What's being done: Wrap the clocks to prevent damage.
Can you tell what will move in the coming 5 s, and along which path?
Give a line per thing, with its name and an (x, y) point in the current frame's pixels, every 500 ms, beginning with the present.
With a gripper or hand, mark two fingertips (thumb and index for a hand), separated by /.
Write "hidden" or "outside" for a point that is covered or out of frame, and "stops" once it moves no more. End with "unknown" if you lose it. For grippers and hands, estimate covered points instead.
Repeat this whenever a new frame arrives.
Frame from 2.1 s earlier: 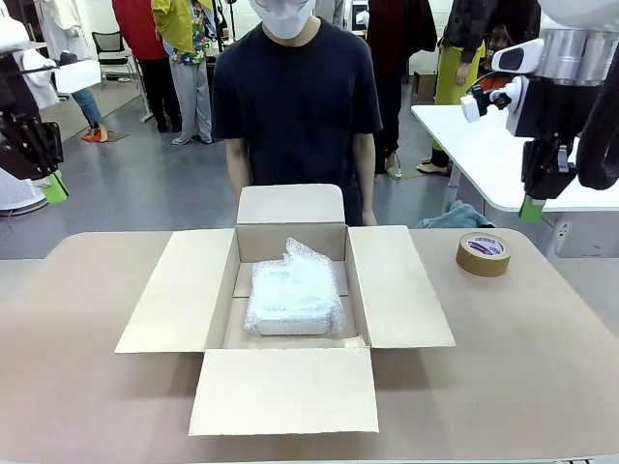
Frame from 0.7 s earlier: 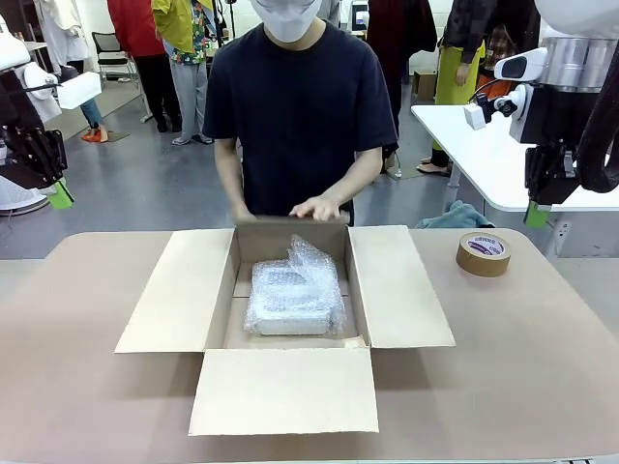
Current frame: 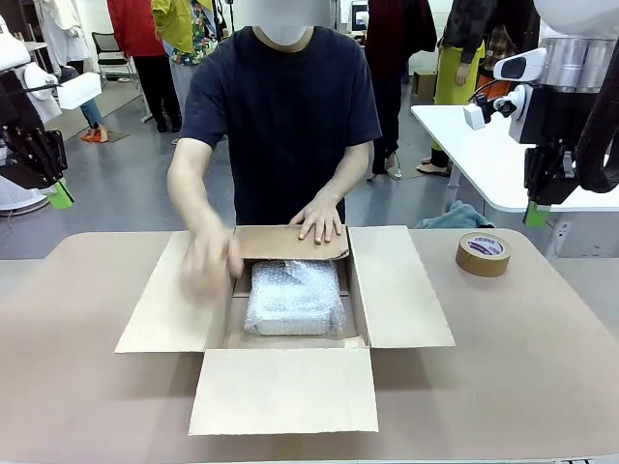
hand on the left: (236, 274)/(215, 298) (249, 272)/(226, 298) (262, 269)/(237, 298) (273, 268)/(246, 298) (272, 270)/(246, 299) (272, 272)/(246, 300) (272, 274)/(246, 301) stops
hand on the right: (291, 222)/(301, 238) (298, 217)/(305, 230) (306, 211)/(310, 221) (314, 208)/(316, 216) (326, 216)/(328, 226) (338, 224)/(341, 235) (350, 230)/(352, 243) (355, 230)/(358, 243) stops
robot's right gripper: (533, 226)/(534, 226) (533, 226)/(534, 226) (533, 226)/(534, 226) (533, 226)/(534, 226) (533, 234)/(534, 234) (533, 234)/(534, 234) (532, 235)/(533, 235) (531, 233)/(531, 233) (518, 225)/(518, 226) (509, 260)/(510, 260) (510, 244)/(510, 245)

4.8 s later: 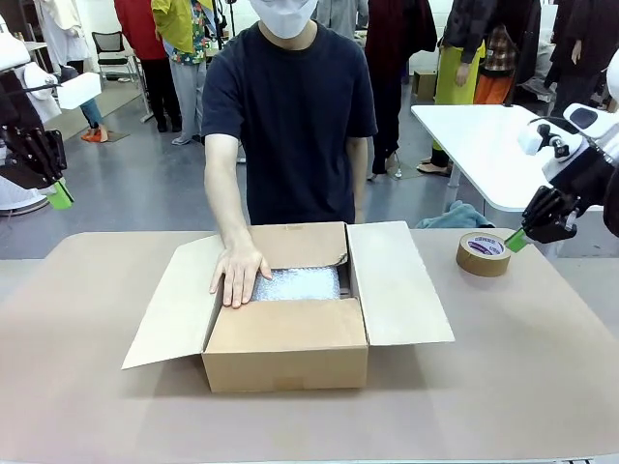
robot's right gripper: (509, 249)/(510, 249) (503, 245)/(503, 246) (479, 261)/(479, 262) (464, 293)/(464, 294) (430, 297)/(430, 298) (430, 296)/(430, 297) (419, 289)/(420, 290) (418, 289)/(418, 289) (405, 278)/(405, 279) (390, 260)/(390, 261) (378, 259)/(379, 259)

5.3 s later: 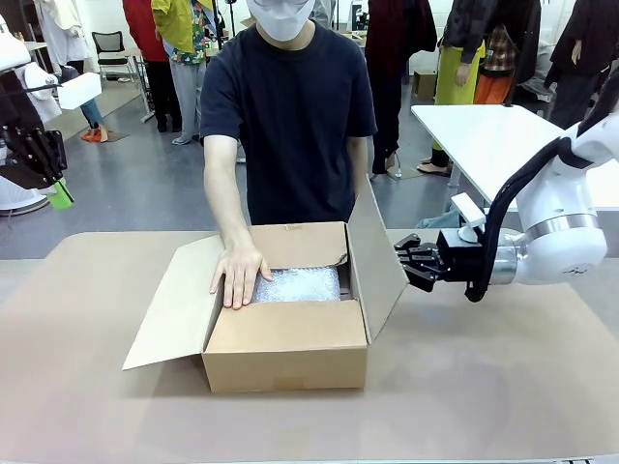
cardboard box: (272, 297) (262, 301) (260, 303) stops
hand on the left: (270, 279)/(246, 304) (270, 279)/(246, 304) (270, 279)/(246, 304) (270, 279)/(248, 304) (270, 230)/(254, 250) (251, 221)/(244, 236) (241, 237)/(237, 250) (244, 236)/(239, 250) (247, 236)/(242, 250) (249, 236)/(244, 249) (251, 235)/(247, 249)
robot's left gripper: (65, 209)/(68, 206) (65, 209)/(68, 206) (65, 209)/(68, 206) (65, 209)/(68, 206) (65, 209)/(68, 206) (65, 209)/(68, 206) (65, 209)/(68, 206) (65, 209)/(68, 206) (69, 207)/(71, 205) (81, 239)/(83, 237) (92, 262)/(94, 260)
robot's right gripper: (369, 264)/(369, 265) (352, 272)/(352, 273) (345, 265)/(345, 266) (339, 277)/(339, 278) stops

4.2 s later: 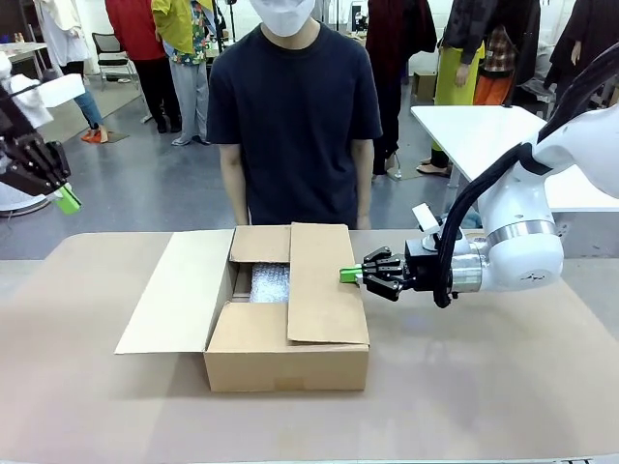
cardboard box: (257, 306) (257, 306) (257, 306) (257, 306) (257, 306) (257, 306) (257, 306) (260, 303) (269, 300) (277, 301) (284, 303)
robot's left gripper: (75, 214)/(78, 211) (89, 262)/(91, 259) (89, 258)/(91, 256) (93, 259)/(95, 257) (122, 275)/(124, 272) (148, 294)/(150, 292) (168, 292)/(169, 290) (180, 276)/(182, 274) (198, 255)/(200, 252) (208, 261)/(210, 259) (228, 268)/(230, 266)

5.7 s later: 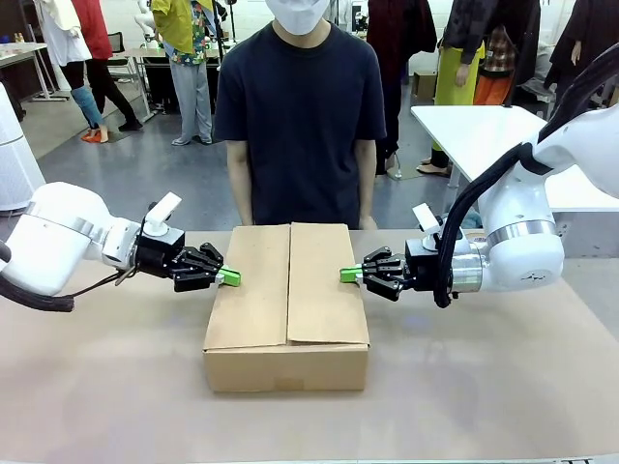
brown packing tape roll: (483, 254) (483, 254) hidden hidden (290, 178) (287, 191) (285, 207) (280, 216) (279, 225) (285, 235) (285, 237)
hand on the left: (253, 235)/(251, 248) (254, 235)/(251, 248) (268, 232)/(265, 246) (274, 200)/(274, 207) (279, 168)/(283, 169) (280, 177)/(286, 179) (278, 217)/(287, 232) (275, 266)/(285, 283) (282, 309)/(289, 324) (296, 346)/(299, 363) (297, 353)/(299, 373)
hand on the right: (362, 233)/(369, 245) (431, 215)/(451, 217) (464, 241)/(480, 243) (391, 205)/(402, 210) (318, 170)/(325, 177) (283, 163)/(293, 179) (281, 178)/(291, 195) (279, 188)/(285, 205) (280, 201)/(286, 218) (286, 218)/(294, 234) (285, 224)/(295, 237)

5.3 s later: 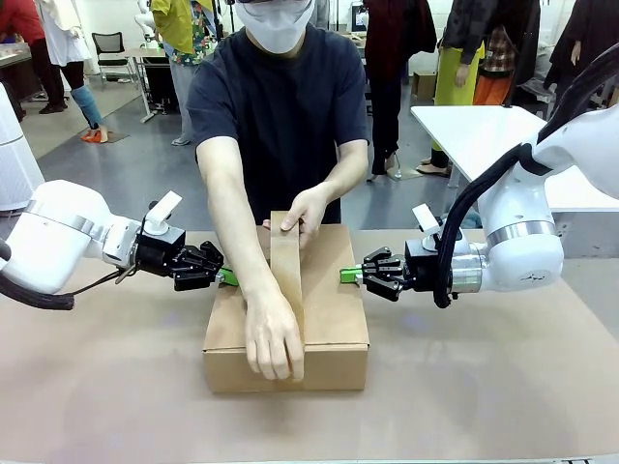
brown packing tape roll: (284, 239) (284, 237) (281, 223) (281, 214) (282, 202) (288, 203) (290, 209) (290, 217) (290, 226) (291, 228) (323, 217)
hand on the left: (298, 358)/(299, 378) (321, 344)/(301, 372) (324, 339)/(301, 375) (323, 337)/(301, 376) (323, 336)/(302, 375) (323, 338)/(303, 373) (322, 324)/(305, 357) (321, 300)/(309, 331) (320, 275)/(313, 305) (302, 236)/(306, 250) (295, 227)/(304, 237)
hand on the right: (284, 227)/(295, 239) (283, 218)/(294, 232) (278, 195)/(287, 210) (275, 187)/(284, 202) (278, 176)/(287, 190) (285, 182)/(293, 193) (288, 193)/(296, 201) (288, 204)/(297, 211) (288, 214)/(299, 221) (287, 217)/(299, 224) (317, 202)/(326, 211)

